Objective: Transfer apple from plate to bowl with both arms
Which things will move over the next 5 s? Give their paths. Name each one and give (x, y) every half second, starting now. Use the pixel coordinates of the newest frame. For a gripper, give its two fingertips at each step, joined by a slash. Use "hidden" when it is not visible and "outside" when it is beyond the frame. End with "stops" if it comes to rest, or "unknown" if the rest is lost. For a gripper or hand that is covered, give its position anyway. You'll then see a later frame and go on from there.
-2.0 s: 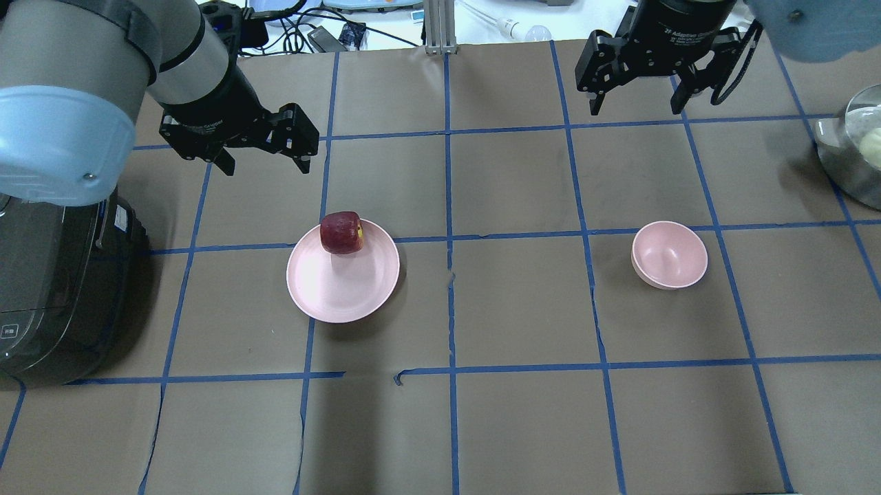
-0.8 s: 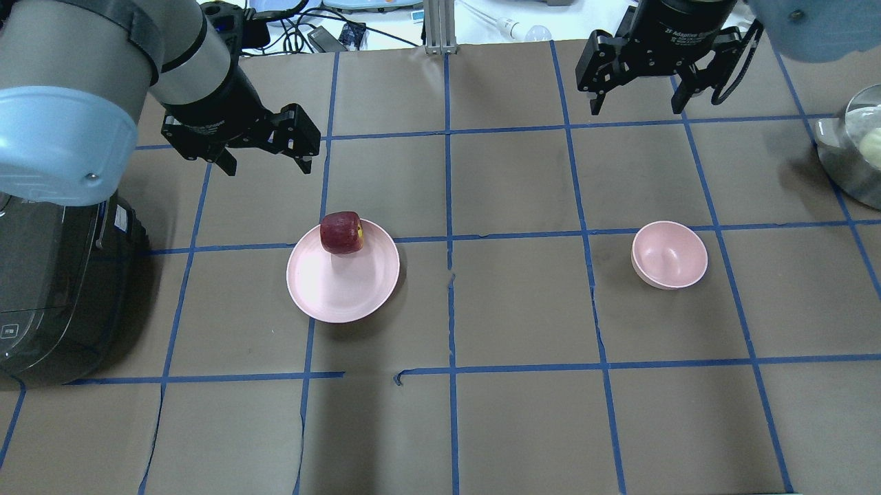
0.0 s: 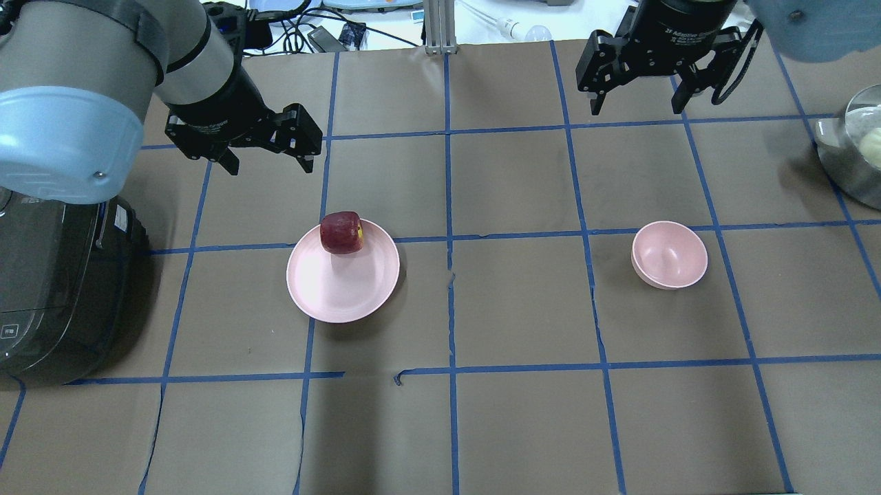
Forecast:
red apple: (341, 232) (341, 232) (341, 232) (341, 232) (341, 232) (341, 232) (341, 232) (341, 232) (338, 220) (347, 200) (399, 210)
small pink bowl: (669, 256) (669, 256) (669, 256) (669, 256) (669, 256) (669, 256) (669, 256) (669, 256) (664, 241) (626, 220) (533, 231)
robot's left gripper: (240, 170)/(308, 167) (241, 171)/(309, 168) (241, 172)/(309, 168) (257, 175)/(320, 172) (284, 198)/(338, 195) (298, 212)/(348, 209) (312, 217)/(360, 214) (323, 232)/(366, 229) (327, 226)/(361, 222) (334, 201)/(371, 195) (386, 212)/(424, 204)
robot's right gripper: (597, 107)/(671, 107) (598, 107)/(672, 107) (598, 107)/(672, 107) (602, 107)/(676, 107) (674, 130)/(744, 128) (712, 188)/(773, 186) (686, 233)/(733, 232) (681, 250)/(710, 250) (696, 247)/(699, 247) (657, 221)/(659, 222) (563, 233)/(565, 233)

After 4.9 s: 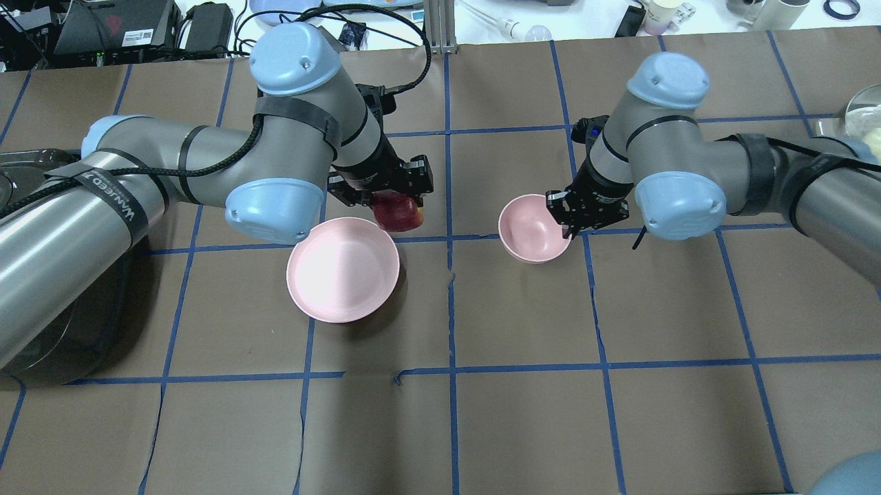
red apple: (396, 209) (413, 220) (426, 220) (459, 223) (491, 228) (509, 237) (521, 252) (531, 261) stops
small pink bowl: (535, 228) (519, 248) (520, 253) (520, 253) (520, 253) (520, 253) (525, 254) (532, 256) stops
robot's left gripper: (381, 209)/(419, 202) (396, 220)/(435, 212) (410, 220)/(448, 211) (440, 223)/(476, 210) (479, 228)/(515, 214) (491, 239)/(526, 225) (491, 245)/(531, 228) (483, 235)/(532, 218) (410, 206)/(465, 202) (285, 182)/(347, 178) (228, 156)/(294, 148)
robot's right gripper: (568, 231)/(570, 231) (551, 251)/(553, 251) (549, 241)/(568, 243) (566, 178)/(624, 183) (591, 127)/(662, 131) stops

